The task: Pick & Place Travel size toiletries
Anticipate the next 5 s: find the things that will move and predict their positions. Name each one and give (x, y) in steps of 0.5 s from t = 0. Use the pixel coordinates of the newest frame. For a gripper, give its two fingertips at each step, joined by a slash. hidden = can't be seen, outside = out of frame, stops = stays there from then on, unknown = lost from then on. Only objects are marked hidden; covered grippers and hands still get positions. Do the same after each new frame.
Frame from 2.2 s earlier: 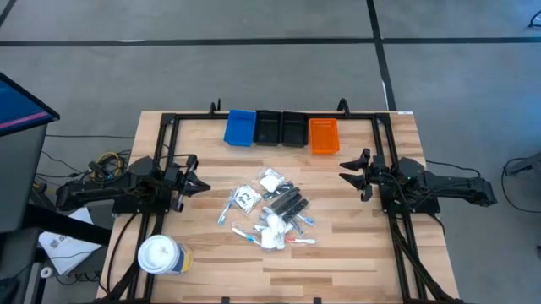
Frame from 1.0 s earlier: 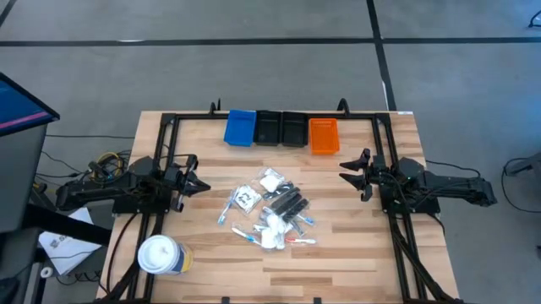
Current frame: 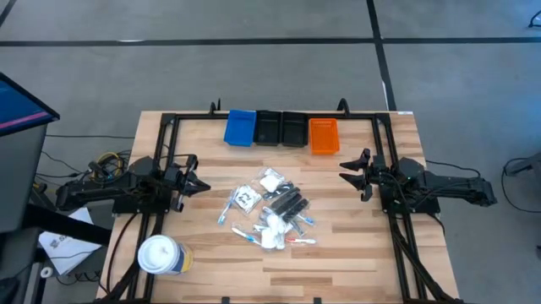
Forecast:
robot's left gripper: (211, 188)/(211, 188) (211, 188)/(211, 188) (211, 188)/(211, 188) (211, 188)/(211, 188) (211, 188)/(211, 188) (208, 185)/(208, 185) (183, 170)/(183, 171) (192, 166)/(192, 167) (223, 158)/(222, 159) (222, 165)/(222, 165) (252, 183)/(252, 184)
robot's right gripper: (339, 174)/(340, 165) (339, 174)/(340, 165) (339, 174)/(340, 165) (339, 174)/(340, 165) (339, 174)/(340, 165) (339, 174)/(340, 165) (339, 183)/(337, 175) (357, 157)/(354, 150) (391, 126)/(392, 119) (374, 134)/(375, 125) (331, 156)/(331, 145)

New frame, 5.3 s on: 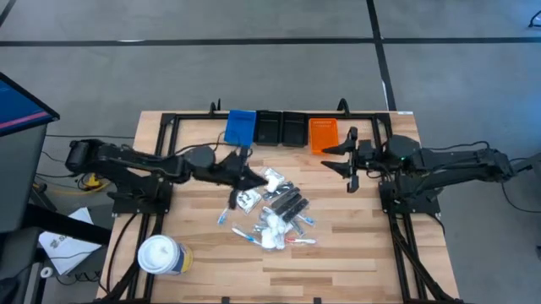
clear bag of floss picks: (247, 198) (247, 198) (247, 198) (247, 198) (254, 198) (259, 199) stops
robot's left gripper: (270, 180)/(270, 181) (278, 190)/(278, 191) (248, 187)/(249, 188) (240, 207)/(241, 208) (237, 196)/(237, 197) (244, 195)/(244, 195) (230, 197)/(234, 199) (236, 208)/(238, 210) (230, 197)/(230, 197) (226, 189)/(226, 189) (224, 197)/(225, 197)
robot's right gripper: (321, 162)/(321, 152) (323, 161)/(323, 151) (323, 157)/(324, 147) (323, 152)/(325, 143) (323, 149)/(325, 139) stops

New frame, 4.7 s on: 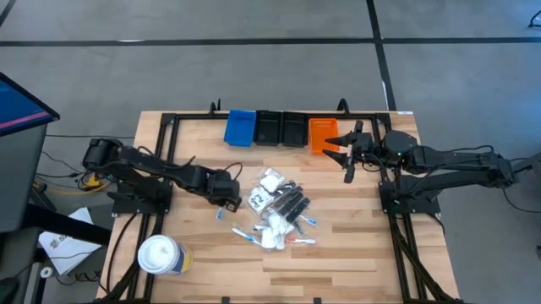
wrapped blue and white toothbrush: (224, 202) (224, 202) (224, 202) (227, 193) (236, 181) (259, 176) (272, 177) (273, 185) (273, 185) (275, 185) (280, 186)
robot's left gripper: (224, 199)/(224, 199) (224, 195)/(228, 197) (222, 196)/(230, 200) (225, 196)/(226, 197) (237, 173)/(237, 173) (265, 172)/(265, 172) (274, 179)/(274, 180) (275, 185)/(275, 185) (275, 186)/(275, 186) (279, 185)/(279, 186) (282, 188)/(282, 189)
robot's right gripper: (323, 150)/(325, 140) (323, 147)/(326, 138) (323, 147)/(326, 138) (323, 148)/(325, 138) (322, 149)/(325, 139) (312, 167)/(313, 153) (306, 170)/(306, 156) (303, 177)/(302, 166) (304, 178)/(302, 166) (298, 179)/(296, 165) (298, 180)/(296, 165)

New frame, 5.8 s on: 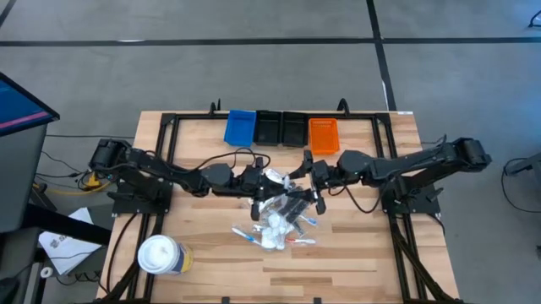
wrapped blue and white toothbrush: (285, 188) (286, 188) (286, 187) (292, 181) (306, 162) (322, 139) (324, 122) (323, 117) (326, 122) (326, 125) (325, 127)
robot's left gripper: (289, 190)/(289, 190) (289, 188)/(289, 189) (289, 187)/(289, 189) (284, 188)/(284, 196) (282, 186)/(282, 196) (272, 161)/(274, 170) (261, 164)/(263, 173) (261, 171)/(262, 180) stops
robot's right gripper: (285, 194)/(282, 180) (286, 193)/(283, 182) (284, 185)/(284, 184) (289, 176)/(289, 175) (303, 157)/(304, 156) (323, 128)/(323, 128) (321, 109)/(322, 109) (319, 111)/(319, 111) (320, 114)/(320, 114) stops

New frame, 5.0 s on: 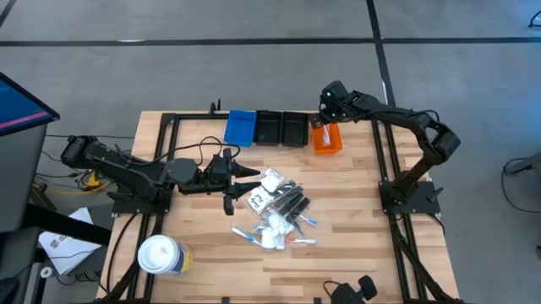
robot's left gripper: (261, 173)/(262, 182) (261, 173)/(262, 182) (260, 177)/(261, 187) (260, 178)/(260, 188) (260, 178)/(260, 188) (260, 178)/(260, 188) (260, 178)/(260, 188) (260, 180)/(260, 190) (260, 182)/(260, 192) (246, 193)/(248, 197) (247, 216)/(250, 218)
robot's right gripper: (320, 117)/(320, 117) (324, 115)/(324, 115) (327, 123)/(328, 123) (323, 130)/(326, 130) (320, 121)/(329, 121) (314, 128)/(321, 124) (313, 149)/(313, 149) (310, 175)/(310, 175) (316, 207)/(316, 207) (307, 213)/(307, 212) (300, 207)/(300, 201)

